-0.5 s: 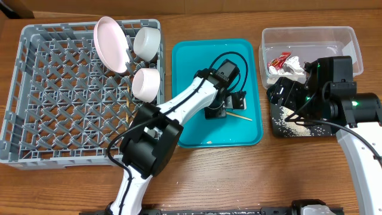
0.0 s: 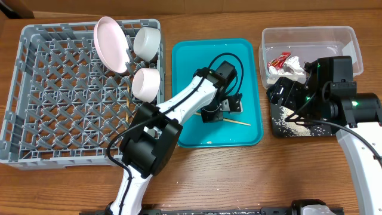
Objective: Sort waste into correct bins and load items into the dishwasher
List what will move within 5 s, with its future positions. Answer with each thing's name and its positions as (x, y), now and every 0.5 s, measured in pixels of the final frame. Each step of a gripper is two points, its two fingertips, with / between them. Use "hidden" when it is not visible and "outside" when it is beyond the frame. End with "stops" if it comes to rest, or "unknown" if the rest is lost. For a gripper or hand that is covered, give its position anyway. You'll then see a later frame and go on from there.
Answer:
wooden chopstick: (223, 119) hidden hidden hidden (119, 95) (118, 105) (118, 109) stops
robot's left gripper: (211, 117)/(212, 119) (210, 108)/(210, 108) (195, 65)/(195, 65) (134, 60)/(135, 60) (113, 89)/(113, 89) (113, 99)/(114, 99) (109, 103)/(127, 101) (102, 78)/(136, 73) (107, 78)/(140, 73) stops
robot's right gripper: (268, 92)/(295, 105) (268, 92)/(295, 105) (268, 92)/(295, 105) (268, 92)/(295, 105) (268, 92)/(295, 105) (268, 92)/(295, 105) (268, 92)/(295, 105) (268, 92)/(295, 105) (268, 92)/(295, 105) (291, 81)/(322, 92) (286, 109)/(318, 108)

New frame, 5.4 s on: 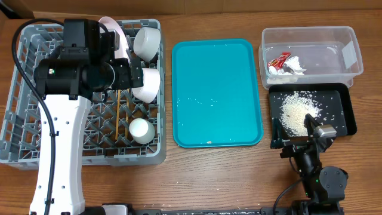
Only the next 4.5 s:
robot's left gripper: (108, 78)/(141, 73) (108, 78)/(141, 73) (108, 78)/(141, 73) (107, 78)/(141, 73) (98, 106)/(129, 101) (100, 129)/(130, 124) (102, 127)/(134, 126) stops

